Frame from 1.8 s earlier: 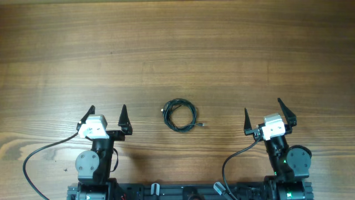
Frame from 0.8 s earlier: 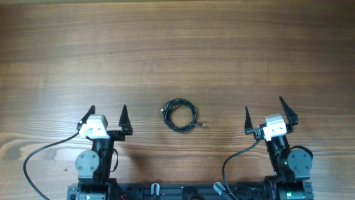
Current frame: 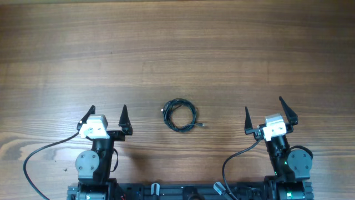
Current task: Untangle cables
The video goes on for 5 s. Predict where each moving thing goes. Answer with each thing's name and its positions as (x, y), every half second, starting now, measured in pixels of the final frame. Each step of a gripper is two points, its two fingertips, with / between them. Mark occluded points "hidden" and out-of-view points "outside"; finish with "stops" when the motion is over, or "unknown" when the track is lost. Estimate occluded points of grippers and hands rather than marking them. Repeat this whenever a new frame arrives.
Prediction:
black USB cable: (180, 115) (180, 115) (180, 115) (180, 115) (180, 115) (180, 115) (181, 113) (190, 98) (204, 94) (198, 100) (203, 97)
thin black cable: (180, 115) (180, 115) (180, 115) (180, 115) (180, 115) (180, 115) (181, 113) (190, 98) (204, 94) (198, 100) (204, 98)
thin black cable: (180, 115) (180, 115) (180, 115) (180, 115) (180, 115) (180, 115) (181, 113) (190, 98) (204, 94) (198, 100) (204, 98)
robot's left gripper: (95, 106)/(124, 106) (96, 110)/(124, 108) (98, 113)/(126, 108) (102, 113)/(130, 107) (111, 87)/(137, 81) (165, 103)/(177, 104) (164, 110)/(170, 111) (175, 96)/(175, 96) (195, 85)/(195, 85) (201, 89)/(201, 89) (207, 79)/(207, 79)
robot's right gripper: (247, 107)/(279, 97) (253, 103)/(285, 99) (245, 100)/(273, 97) (244, 96)/(272, 93) (245, 86)/(273, 83) (245, 86)/(273, 83) (245, 86)/(273, 83) (239, 88)/(262, 85) (218, 95)/(230, 91) (218, 91)/(226, 90) (212, 87)/(221, 85)

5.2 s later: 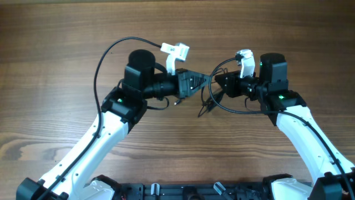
black USB cable: (210, 93) (214, 84) (215, 76) (213, 73) (214, 72) (213, 72) (204, 75) (197, 73) (194, 70) stops
thin black cable: (211, 96) (215, 87) (215, 81) (214, 80) (215, 79) (214, 77) (203, 78) (200, 77) (211, 80) (201, 98) (201, 98)
thin black cable: (211, 96) (215, 87) (215, 81) (214, 80) (215, 79) (213, 77) (202, 78) (197, 78) (204, 82) (192, 101) (192, 101)
robot's left gripper: (209, 79)/(209, 79) (155, 75)/(172, 71) (184, 83)/(200, 84) (198, 83)/(209, 81) (203, 91)/(215, 88) (208, 91)/(215, 89) (177, 89)/(177, 89) (151, 79)/(151, 79) (136, 75)/(139, 74) (129, 83)/(145, 80) (149, 73)/(168, 72)
robot's right gripper: (217, 77)/(219, 77) (231, 74)/(231, 74) (222, 60)/(222, 60) (213, 61)/(213, 61) (218, 51)/(219, 51) (218, 50)/(218, 50) (236, 69)/(236, 69) (277, 65)/(277, 65) (277, 67)/(286, 69) (255, 73)/(271, 72) (251, 74)/(267, 73)

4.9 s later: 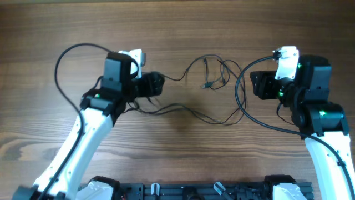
black USB cable: (192, 71) (192, 71) (192, 71) (184, 63) (169, 56) (163, 57) (135, 56) (130, 61) (191, 72) (194, 75) (195, 75)
thin black cable: (192, 101) (192, 101) (192, 101) (192, 101) (190, 99) (190, 99) (188, 99) (181, 98) stops
robot's left gripper: (145, 78)/(164, 78) (167, 84)/(179, 76) (163, 73)/(171, 65) (173, 52)/(173, 52) (161, 31)/(161, 31) (156, 38)/(156, 38) (86, 32)/(86, 32) (132, 29)/(132, 29) (191, 56)/(191, 56) (194, 57)/(194, 57) (197, 57)/(197, 57)
robot's right gripper: (251, 74)/(268, 73) (251, 74)/(268, 73) (250, 74)/(266, 73) (250, 74)/(266, 73) (233, 76)/(248, 75) (209, 80)/(216, 79) (249, 91)/(249, 92) (224, 89)/(237, 91) (210, 80)/(223, 73) (194, 78)/(205, 65) (197, 73)/(202, 67)

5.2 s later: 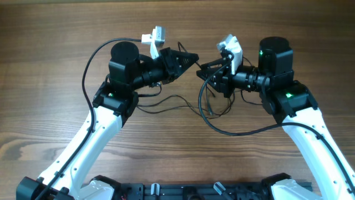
black USB cable: (196, 75) (204, 66) (256, 56) (279, 37) (282, 36) (273, 45) (263, 47) (264, 47) (275, 49) (288, 56) (303, 69)
thin black cable: (195, 99) (198, 99) (216, 93) (234, 87) (235, 87) (235, 87) (235, 87) (234, 87) (223, 91) (212, 92) (204, 91)
thin black cable: (182, 99) (182, 99) (186, 93) (189, 85) (188, 85) (187, 85) (187, 85) (187, 85) (179, 80) (171, 78) (165, 78)
robot's left gripper: (198, 57)/(198, 57) (186, 75)/(194, 70) (155, 88)/(168, 82) (154, 88)/(168, 82) (153, 89)/(168, 82) (156, 85)/(172, 79) (194, 74)/(212, 72) (211, 92)/(223, 92) (203, 99)/(203, 99) (153, 93)/(153, 93) (166, 98)/(166, 98)
robot's right gripper: (198, 72)/(202, 67) (208, 62)/(209, 62) outside outside outside outside (291, 0)/outside (290, 2)/(290, 2) (292, 3)/(292, 3) (351, 11)/(351, 11) outside

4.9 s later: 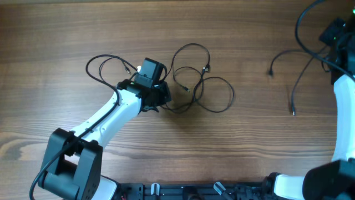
black USB cable: (301, 67) (311, 75) (315, 79) stops
thin black cable: (204, 92) (205, 91) (196, 88) (182, 81) (181, 80) (183, 87) (186, 89) (190, 91) (225, 70) (275, 46) (298, 57)
thin black cable: (165, 78) (165, 77) (165, 76) (163, 81) (168, 82) (172, 80) (173, 80) (174, 81) (167, 85) (157, 82) (137, 84)
robot's left gripper: (164, 97)/(164, 97) (166, 97)/(166, 97) (173, 63)/(173, 63) (172, 46)/(172, 46) (172, 27)/(172, 27) (174, 26)/(174, 26) (178, 22)/(178, 22) (173, 29)/(173, 29) (128, 82)/(128, 82) (100, 83)/(100, 83) (62, 91)/(62, 91)
robot's right gripper: (348, 27)/(348, 28) (354, 23)/outside (279, 41)/(296, 48) (215, 72)/(232, 67) (205, 74)/(222, 67) (199, 75)/(213, 65) (194, 74)/(206, 62) (200, 66)/(200, 66) (269, 13)/(269, 13) outside outside

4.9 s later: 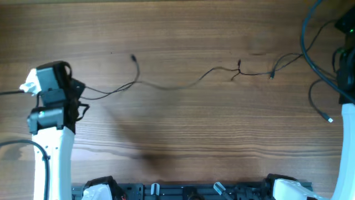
thin black cable: (291, 56) (325, 62) (326, 68) (318, 73) (312, 77) stops
thin black cable: (138, 83) (134, 86) (146, 89) (162, 93) (174, 96) (172, 100) (169, 106) stops
robot's left gripper: (68, 89)/(68, 89) (68, 87)/(68, 87) (121, 77)/(121, 77) (166, 83)/(166, 83) (175, 81)/(175, 81) (170, 77)/(187, 77) (114, 93)/(131, 83) (107, 95)/(124, 83) (103, 95)/(120, 82) stops
robot's right gripper: outside outside outside outside (352, 19)/outside (267, 44)/(287, 47) (212, 84)/(229, 81) (178, 105)/(197, 99) (165, 111)/(185, 110) (168, 110)/(189, 112) (180, 115)/(183, 116)

